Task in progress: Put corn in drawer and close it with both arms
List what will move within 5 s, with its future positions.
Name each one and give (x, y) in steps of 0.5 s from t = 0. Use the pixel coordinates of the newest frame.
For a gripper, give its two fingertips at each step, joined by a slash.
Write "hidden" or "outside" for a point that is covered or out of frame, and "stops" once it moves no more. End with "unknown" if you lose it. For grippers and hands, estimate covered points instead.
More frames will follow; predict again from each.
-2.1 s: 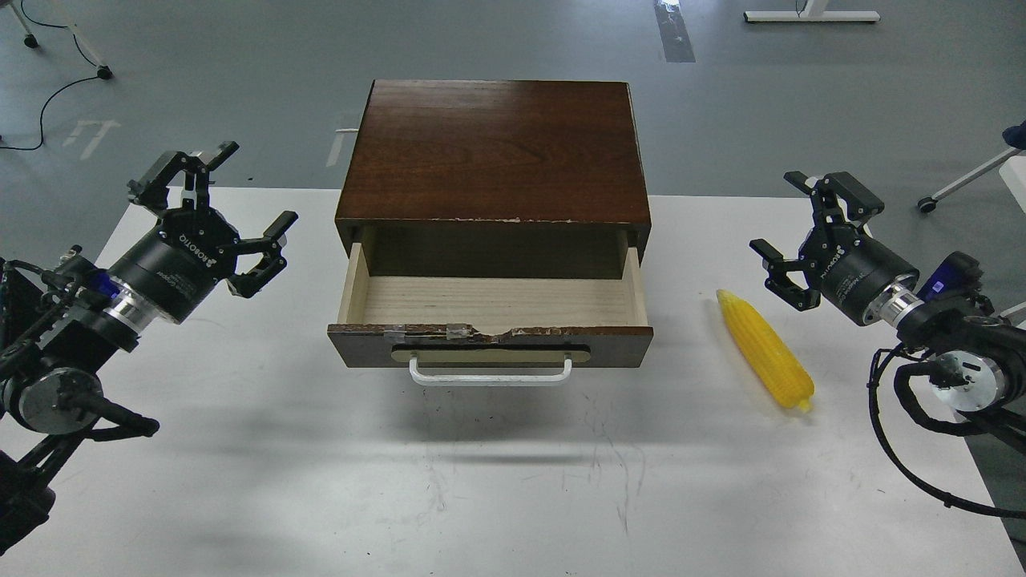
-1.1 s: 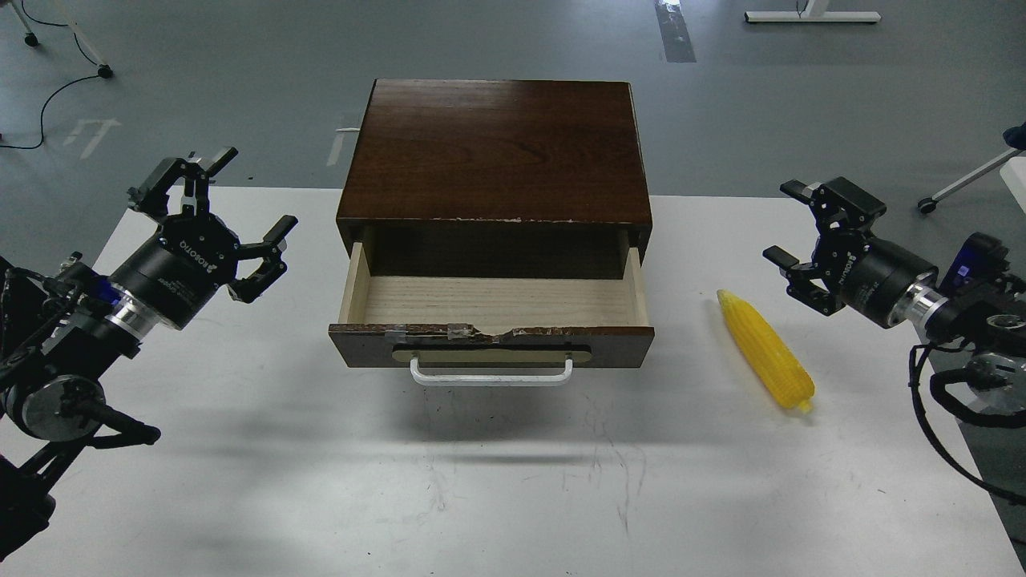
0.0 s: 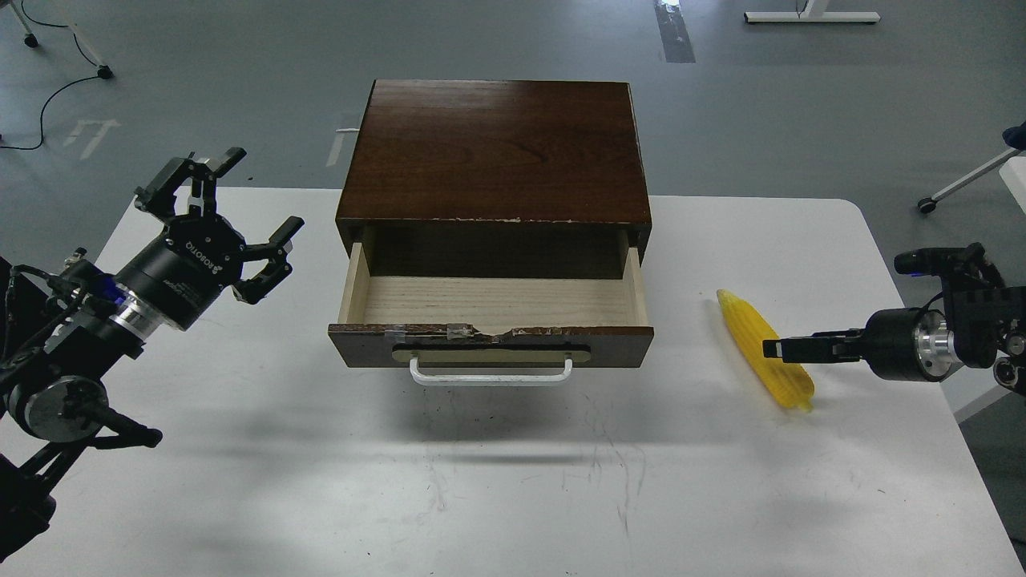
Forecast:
yellow corn cob: (766, 349) (736, 250) (700, 124) (593, 116) (476, 249) (455, 271) (466, 297) (462, 305) stops
robot's left gripper: (229, 145)/(288, 207) (229, 144)/(287, 207) (227, 143)/(286, 206) (226, 142)/(286, 205) (217, 136)/(277, 200) (213, 136)/(274, 199) (212, 135)/(272, 198) (217, 139)/(277, 202) (227, 145)/(285, 209) (236, 156)/(292, 219) (185, 57)/(250, 128)
robot's right gripper: (763, 355)/(802, 351) (774, 367)/(778, 367) (752, 162)/(757, 162) (563, 166)/(568, 162) (516, 273)/(521, 263) (495, 313)/(515, 258) (450, 213)/(489, 159) outside/(698, 47) (796, 146)/(769, 206) (748, 188)/(722, 245) (745, 200)/(720, 257)

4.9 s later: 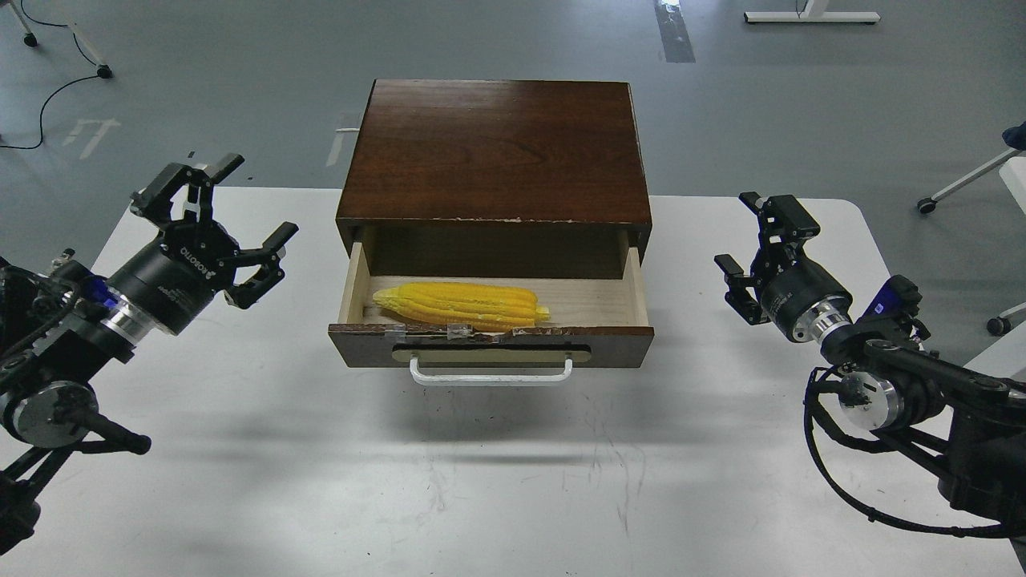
robot's left gripper: (208, 131)/(266, 195) (408, 60)/(437, 104) (623, 367)/(600, 327) (616, 475)/(616, 475) (569, 476)/(569, 476) (528, 445)/(528, 445) (519, 402)/(519, 402) (512, 396)/(512, 396) (507, 386)/(507, 386) (502, 381)/(502, 381) (501, 372)/(501, 372)
robot's right gripper: (745, 198)/(720, 255) (746, 199)/(721, 256) (747, 200)/(721, 257) (749, 199)/(724, 256) (748, 207)/(724, 263) (748, 210)/(724, 266) (747, 210)/(722, 266) (746, 212)/(722, 268) (746, 218)/(722, 274) stops

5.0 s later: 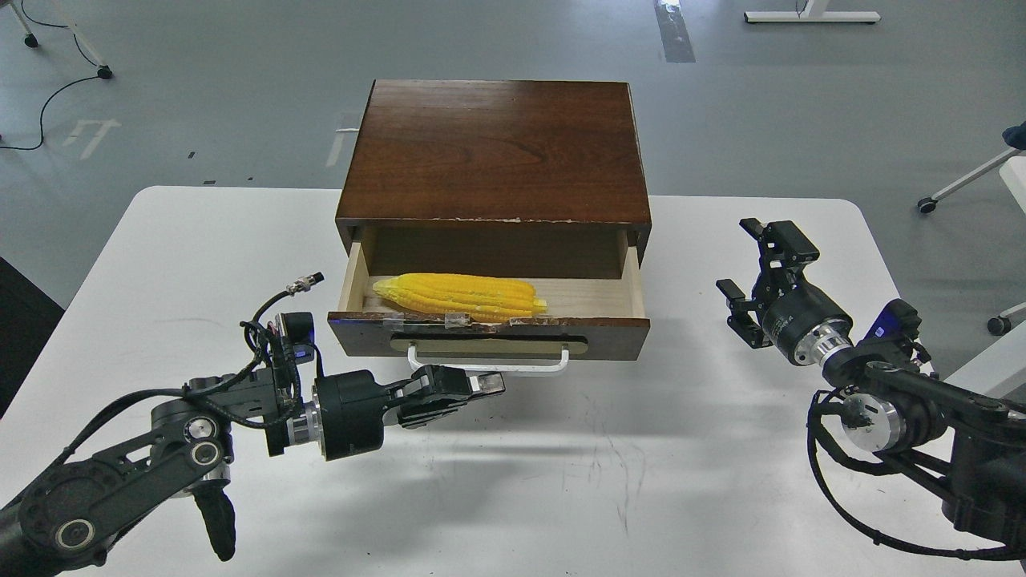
yellow corn cob: (460, 295) (459, 284) (461, 273) (461, 262) (460, 247) (459, 237) hidden hidden hidden hidden hidden
wooden drawer with white handle: (489, 301) (487, 293) (487, 284) (488, 276) (489, 267) (489, 259) (491, 254) stops
robot's left gripper: (501, 371)/(501, 371) (490, 355)/(490, 355) (482, 339)/(482, 339) (480, 328)/(480, 328) (471, 311)/(471, 311) (468, 296)/(468, 296) (466, 284)/(466, 284) (467, 276)/(467, 276) (463, 274)/(463, 274) (430, 233)/(430, 278) (286, 108)/(330, 177)

